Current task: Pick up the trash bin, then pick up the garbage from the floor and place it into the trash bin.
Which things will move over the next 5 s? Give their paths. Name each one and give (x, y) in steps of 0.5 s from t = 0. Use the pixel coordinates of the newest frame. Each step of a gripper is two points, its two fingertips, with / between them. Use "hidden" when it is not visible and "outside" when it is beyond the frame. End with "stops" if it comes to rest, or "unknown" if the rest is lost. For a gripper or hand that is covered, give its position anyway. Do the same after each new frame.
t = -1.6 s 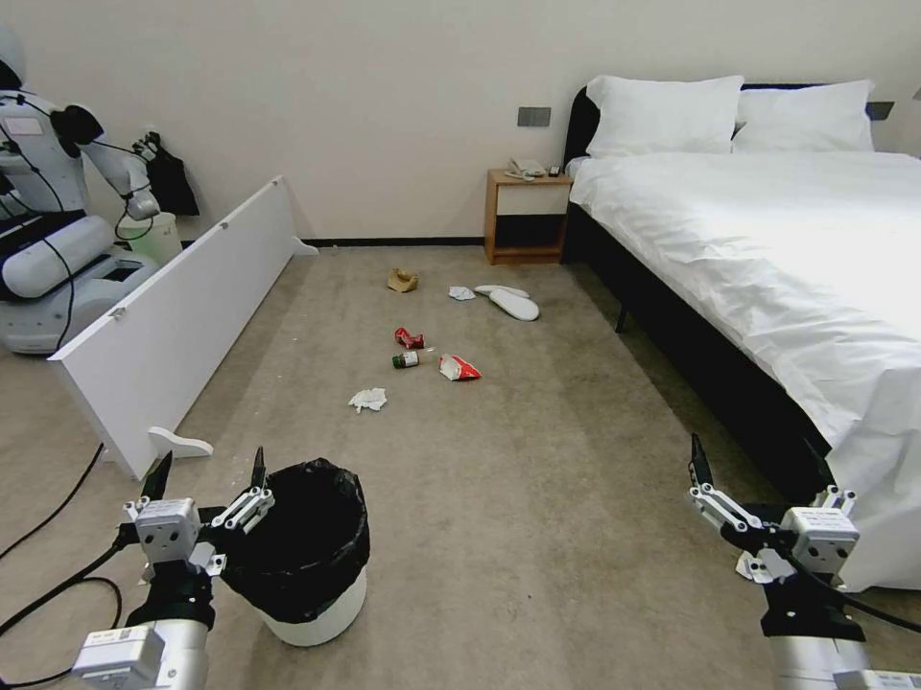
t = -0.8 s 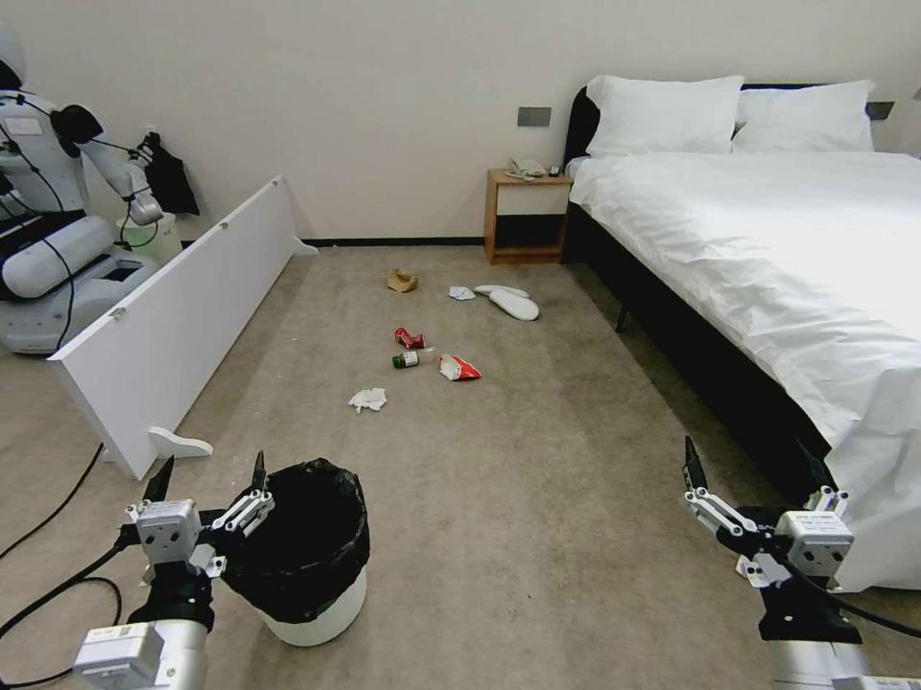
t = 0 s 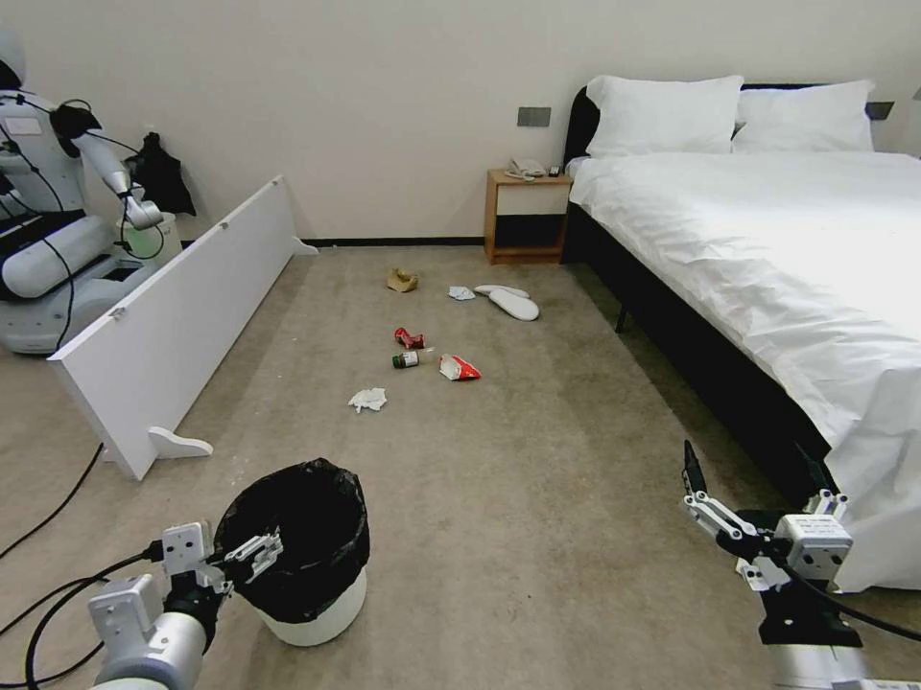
robot's left gripper: (203, 539)/(277, 522) (174, 554)/(250, 531) (170, 567)/(244, 542) (175, 574)/(244, 548) (174, 555)/(240, 530) (177, 564)/(241, 539) (182, 577)/(244, 550) (186, 578)/(246, 551) (195, 575)/(253, 545) (199, 581)/(254, 552) (221, 576)/(245, 562)
robot's right gripper: (790, 448)/(689, 450) (779, 453)/(680, 454) (776, 454)/(677, 455) (773, 455)/(677, 456) (775, 455)/(679, 455) (778, 454)/(682, 453) (769, 453)/(676, 452) stops

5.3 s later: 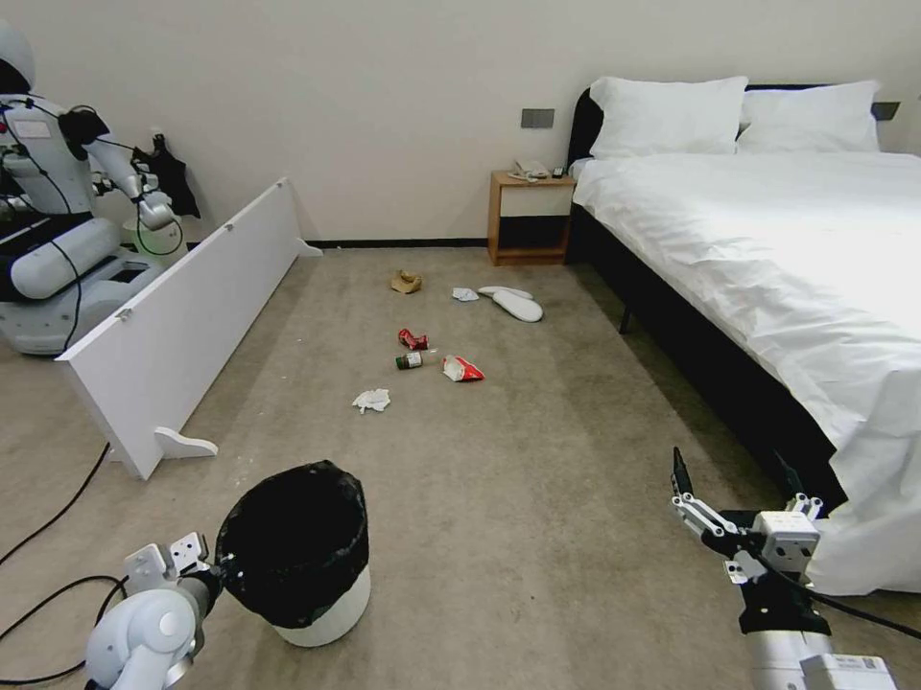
white trash bin with black liner: (296, 552) (299, 552) (296, 543) (281, 535) (248, 537) (244, 540) stops
crumpled white tissue: (371, 401) (373, 400) (370, 399) (368, 398) (368, 398) (371, 398) (384, 396) (398, 395) (412, 394) (421, 396) (420, 410)
robot's left gripper: (234, 572)/(241, 568) (246, 569)/(247, 568) (235, 564)/(236, 563) (214, 546)/(216, 545) (173, 549)/(175, 548) (170, 553)/(172, 552) (174, 555)/(176, 554) (176, 555)/(177, 554) (174, 555)/(176, 554) stops

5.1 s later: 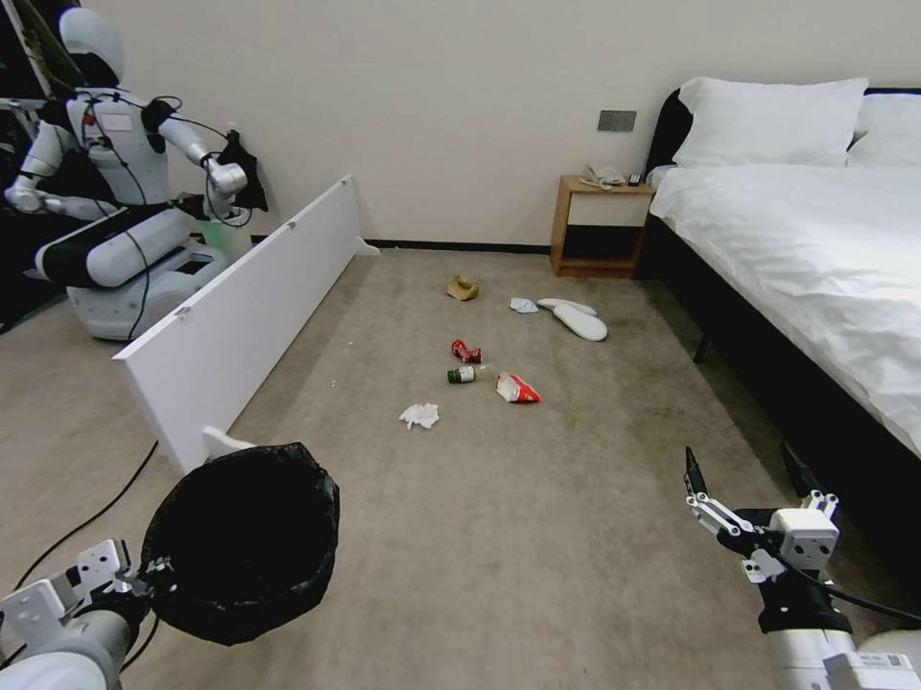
crumpled white tissue: (419, 415) (414, 461) (410, 515) (410, 523) (412, 523) (416, 523) (417, 525) (416, 545) (414, 566) (414, 573) (413, 582)

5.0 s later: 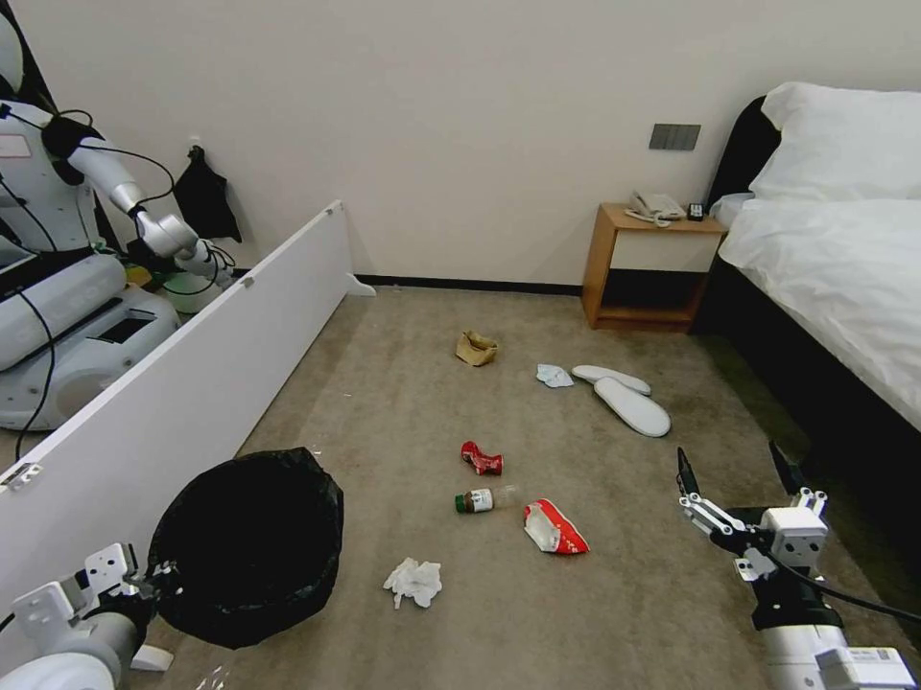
crumpled white tissue: (413, 582) (413, 589) (413, 589) (414, 589) (414, 589) (418, 589) (428, 588) (432, 588) (432, 588) (433, 593) (433, 599)

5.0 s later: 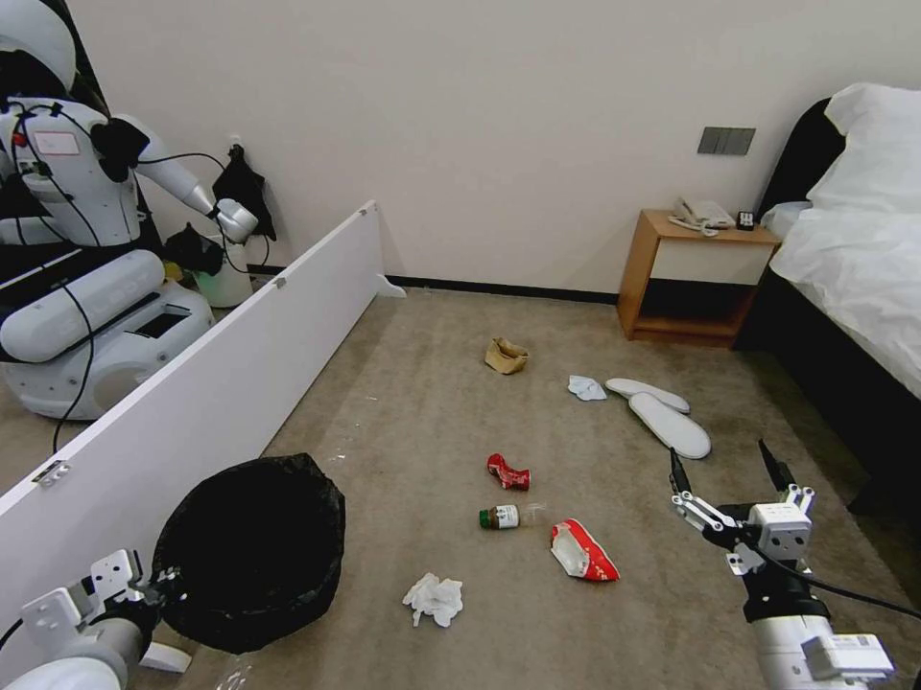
white trash bin with black liner: (249, 553) (242, 556) (235, 564) (235, 570) (235, 572) (233, 573) (238, 574) (242, 575) stops
robot's left gripper: (176, 566)/(178, 565) (169, 567)/(171, 566) (160, 579)/(161, 578) (160, 589)/(162, 588) (160, 591)/(162, 590) (159, 594)/(160, 593) (166, 594)/(167, 593) (167, 593)/(169, 592) (171, 595)/(172, 594) stops
robot's right gripper: (763, 451)/(674, 456) (689, 451)/(618, 461) (586, 505)/(530, 523) (562, 546)/(512, 566) (534, 555)/(486, 575) (515, 562)/(469, 583) (488, 552)/(444, 573) (468, 557)/(424, 580) (472, 568)/(430, 592) (474, 575)/(433, 599) (467, 578)/(427, 603)

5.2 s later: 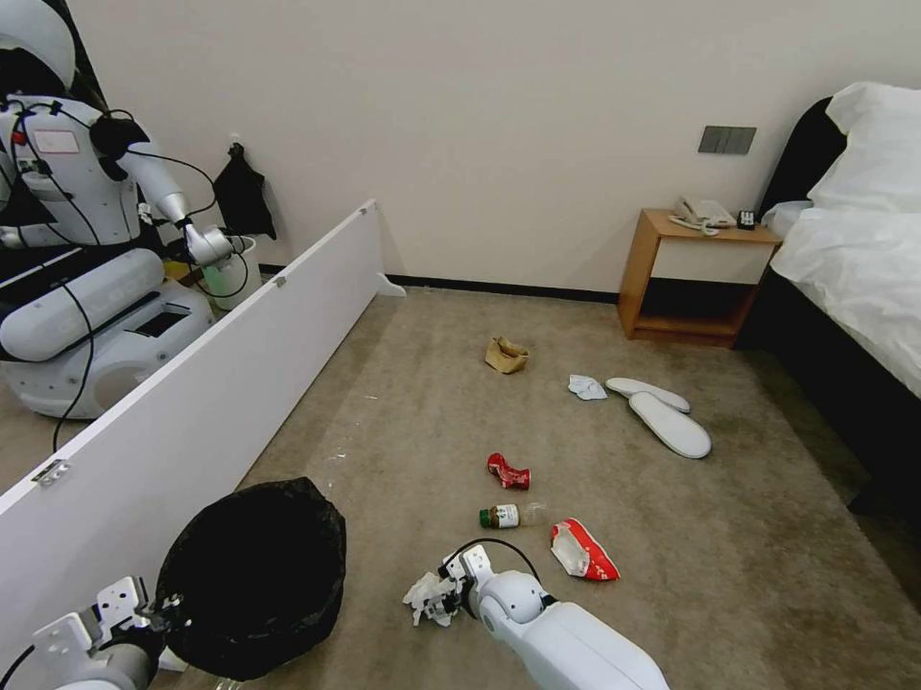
white trash bin with black liner: (250, 578) (252, 579) (254, 579) (259, 575) (262, 561) (260, 548) (269, 545) stops
crumpled white tissue: (433, 599) (432, 598) (431, 596) (430, 584) (430, 528) (441, 443) (364, 402) (298, 433) (275, 492) (271, 525) (279, 540)
robot's left gripper: (178, 595)/(180, 594) (180, 595)/(181, 594) (181, 595)/(183, 594) (186, 594)/(188, 593) (190, 576)/(192, 575) (184, 560)/(186, 559) (197, 554)/(198, 553) (205, 555)/(207, 554) stops
robot's right gripper: (467, 579)/(427, 604) (461, 584)/(424, 607) (448, 591)/(432, 601) (438, 588)/(437, 589) (437, 526)/(436, 526) (458, 443)/(457, 443) (406, 392)/(405, 392) (260, 433)/(259, 433) (264, 507)/(264, 507) (284, 523)/(284, 523) (301, 523)/(282, 537)

